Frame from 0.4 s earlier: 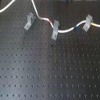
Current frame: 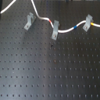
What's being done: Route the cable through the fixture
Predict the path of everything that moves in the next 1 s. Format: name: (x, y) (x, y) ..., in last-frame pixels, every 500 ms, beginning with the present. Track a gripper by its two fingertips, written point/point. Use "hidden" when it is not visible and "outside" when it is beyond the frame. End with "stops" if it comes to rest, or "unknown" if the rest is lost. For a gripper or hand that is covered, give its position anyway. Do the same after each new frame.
white cable: (50, 21) (48, 19) (51, 16)
gripper: outside (25, 5)/(27, 4) (27, 9)/(28, 8)

